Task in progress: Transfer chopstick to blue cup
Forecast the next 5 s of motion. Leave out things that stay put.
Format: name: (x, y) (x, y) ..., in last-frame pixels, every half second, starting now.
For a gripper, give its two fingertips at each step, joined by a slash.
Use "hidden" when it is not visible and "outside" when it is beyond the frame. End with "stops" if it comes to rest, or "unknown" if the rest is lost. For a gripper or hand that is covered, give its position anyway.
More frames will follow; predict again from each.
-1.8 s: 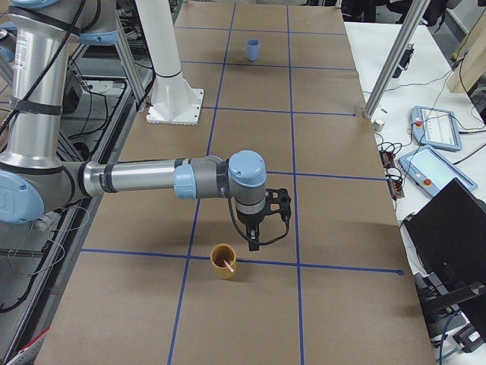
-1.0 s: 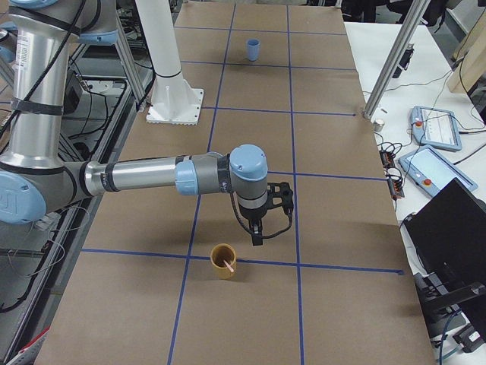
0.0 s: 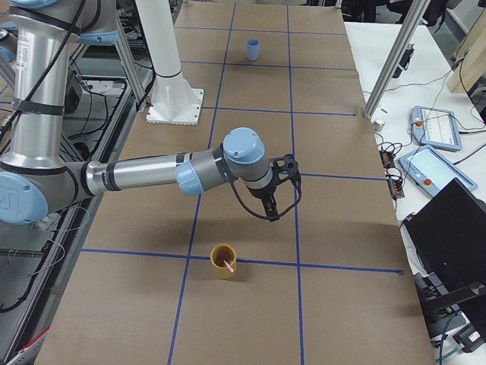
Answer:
blue cup: (253, 49) (253, 49) (253, 49) (253, 49) (253, 49) (255, 50) (261, 50) (268, 51) (265, 72) (261, 94) (261, 97)
robot's left gripper: outside (282, 19)/(279, 22) (269, 34)/(266, 37) (258, 36)/(253, 40) (257, 39)/(253, 43) (256, 46)/(252, 50) (253, 50)/(253, 50) (265, 49)/(265, 49) (270, 69)/(270, 69) (260, 93)/(260, 93) (260, 97)/(260, 98)
robot's right gripper: (268, 191)/(276, 216) (273, 184)/(275, 207) stops

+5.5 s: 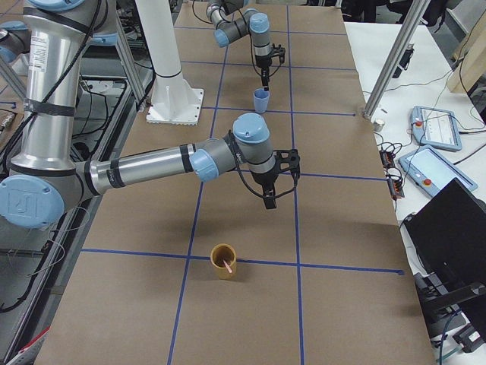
robot's left gripper: (266, 85)/(266, 92) (290, 44)/(286, 53) (302, 6)/(294, 13) outside/(291, 4) stops
robot's right gripper: (272, 184)/(274, 207) (274, 186)/(275, 210) (253, 214)/(250, 241) (235, 242)/(229, 271) (229, 244)/(222, 274) (234, 250)/(227, 277) (237, 252)/(230, 277) (239, 255)/(234, 275) (238, 260)/(236, 268) stops

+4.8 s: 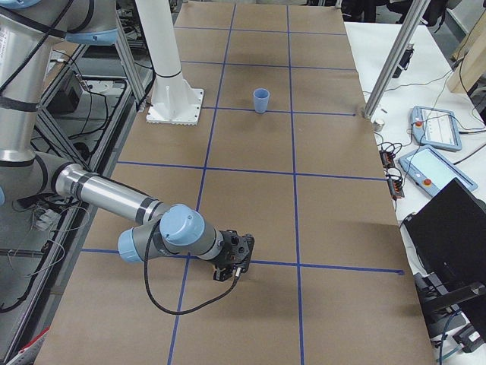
pink chopstick: hidden hidden hidden hidden hidden hidden hidden hidden (270, 201) (282, 162) (291, 119)
robot's left gripper: outside/(289, 4) outside/(289, 4) outside/(289, 4) outside/(289, 4) outside/(289, 4) outside/(289, 4) outside/(289, 4) outside/(287, 2) outside outside outside
robot's right gripper: (240, 258)/(237, 269) (242, 260)/(240, 265) (245, 253)/(245, 256) (247, 243)/(246, 245) (248, 236)/(248, 239) (246, 241)/(246, 244) (248, 238)/(248, 241) (261, 219)/(260, 222) (280, 197)/(280, 200) (306, 149)/(305, 151) (311, 106)/(311, 108)

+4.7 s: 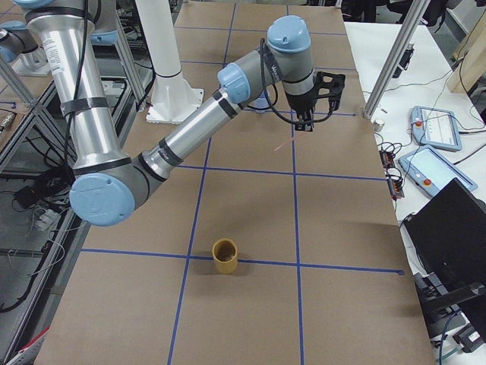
pink chopstick: (289, 141) (293, 105) (284, 91) (274, 80) (269, 80) (267, 84) (265, 87) (266, 90) stops
robot's right gripper: (310, 130)/(310, 132) (309, 94)/(308, 96) (295, 74)/(294, 75) (284, 67)/(283, 68) (276, 70)/(275, 71) (275, 73)/(274, 74) (273, 80)/(272, 81) (272, 81)/(270, 84) (286, 68)/(278, 79) (305, 80)/(303, 93) (312, 121)/(316, 138)

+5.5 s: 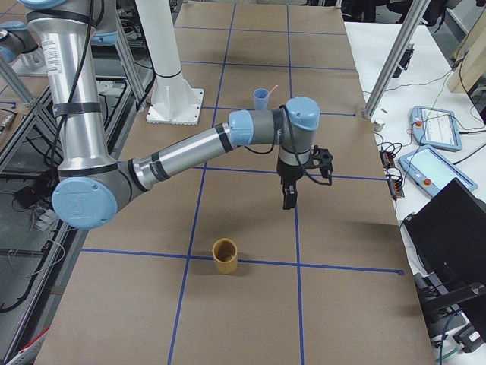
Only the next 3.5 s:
robot's right gripper: (284, 184)/(287, 207) (249, 224)/(248, 250) (247, 237)/(246, 264) stops

